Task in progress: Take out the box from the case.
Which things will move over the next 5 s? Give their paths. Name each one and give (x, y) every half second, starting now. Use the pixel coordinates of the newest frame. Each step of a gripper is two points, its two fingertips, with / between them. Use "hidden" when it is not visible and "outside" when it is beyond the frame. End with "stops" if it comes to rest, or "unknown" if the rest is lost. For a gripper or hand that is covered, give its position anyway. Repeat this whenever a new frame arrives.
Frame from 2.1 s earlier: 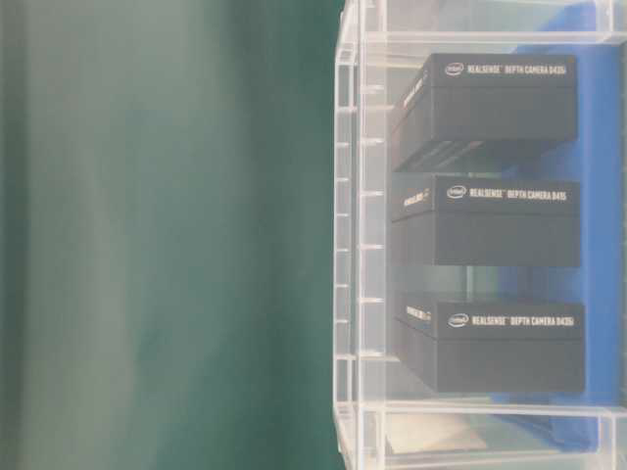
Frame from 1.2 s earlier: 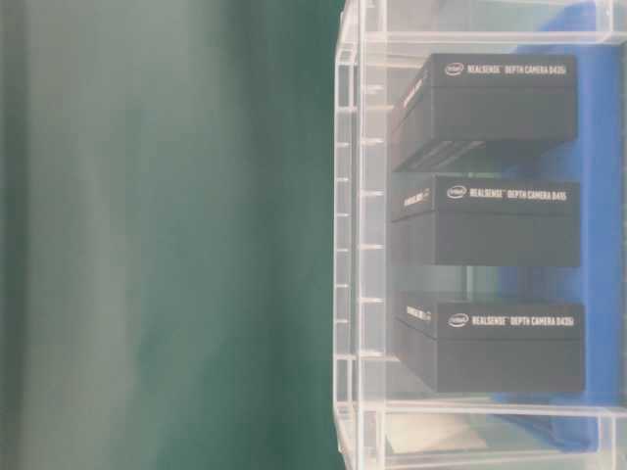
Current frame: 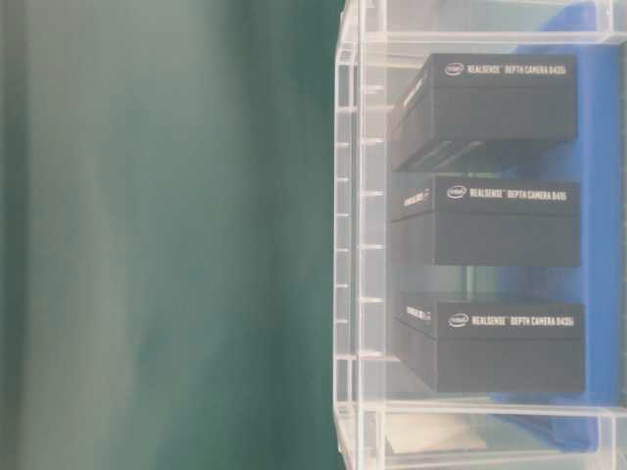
robot's right gripper: outside (296, 40)/outside (291, 148)/(302, 48) (313, 230)/(331, 127) (315, 279)/(336, 176) (316, 279)/(336, 176) (315, 280)/(336, 176) (317, 281)/(338, 178) (341, 286)/(358, 182) (363, 285)/(377, 182) (383, 283)/(395, 179)

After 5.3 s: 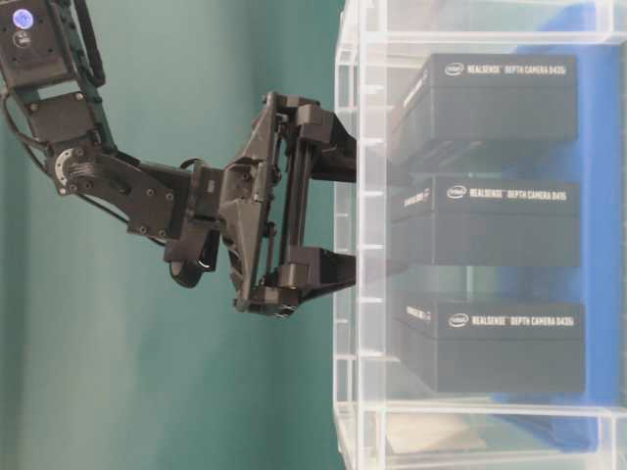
black RealSense D415 box: (484, 221) (484, 221) (484, 221) (484, 218) (484, 214) (459, 217) (358, 213) (297, 212) (264, 215) (250, 217) (251, 218)
robot's right gripper: (389, 282)/(400, 178) (413, 286)/(422, 182) (427, 281)/(436, 177) (429, 266)/(437, 189) (430, 265)/(437, 188) (406, 273)/(413, 196) (331, 266)/(338, 191) (238, 261)/(249, 187) (185, 262)/(198, 189) stops

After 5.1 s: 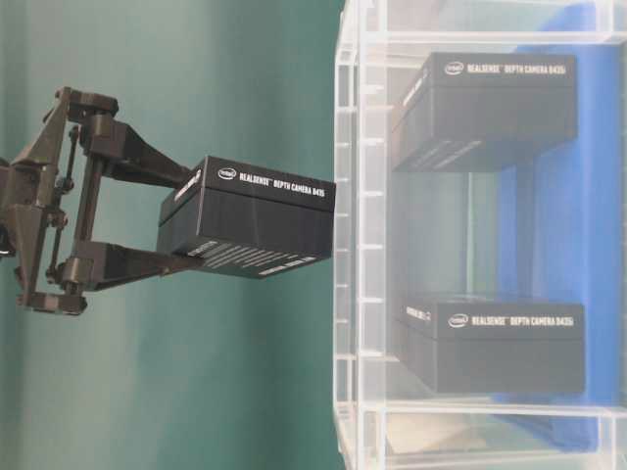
black RealSense D415 box: (251, 218) (251, 214) (251, 217) (244, 195) (235, 153) (262, 113) (340, 115) (417, 117) (532, 130) (582, 135) (592, 139)
robot's right gripper: (184, 264)/(197, 189) (184, 262)/(195, 186) (175, 272)/(188, 187) (156, 266)/(170, 166) (125, 233)/(141, 107) (92, 204)/(116, 53) (95, 205)/(119, 49) (220, 228)/(238, 68) (442, 227)/(463, 70) (592, 207)/(617, 54) (599, 221)/(624, 73)

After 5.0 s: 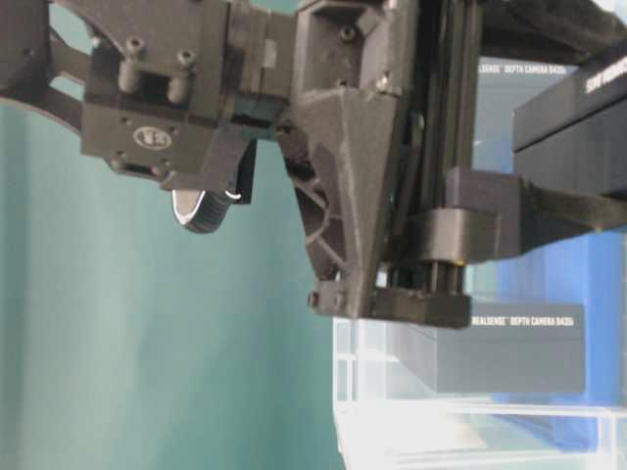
black RealSense D415 box: (592, 139) (592, 146) (598, 164) stops
robot's right gripper: (599, 220)/(623, 72) (596, 230)/(621, 83) (548, 243)/(575, 50) (454, 277)/(485, 86) (246, 272)/(281, 87) (230, 261)/(260, 77) (205, 58)/outside outside outside outside outside

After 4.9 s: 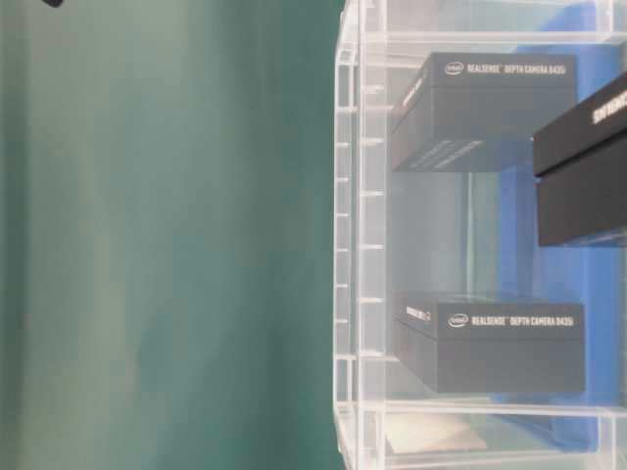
robot's left gripper: outside outside outside outside outside/(242, 466) (243, 423)/(220, 315) (251, 383)/(231, 275) (262, 392)/(245, 282) (268, 397)/(253, 286) (300, 394)/(290, 284) (359, 383)/(351, 273)

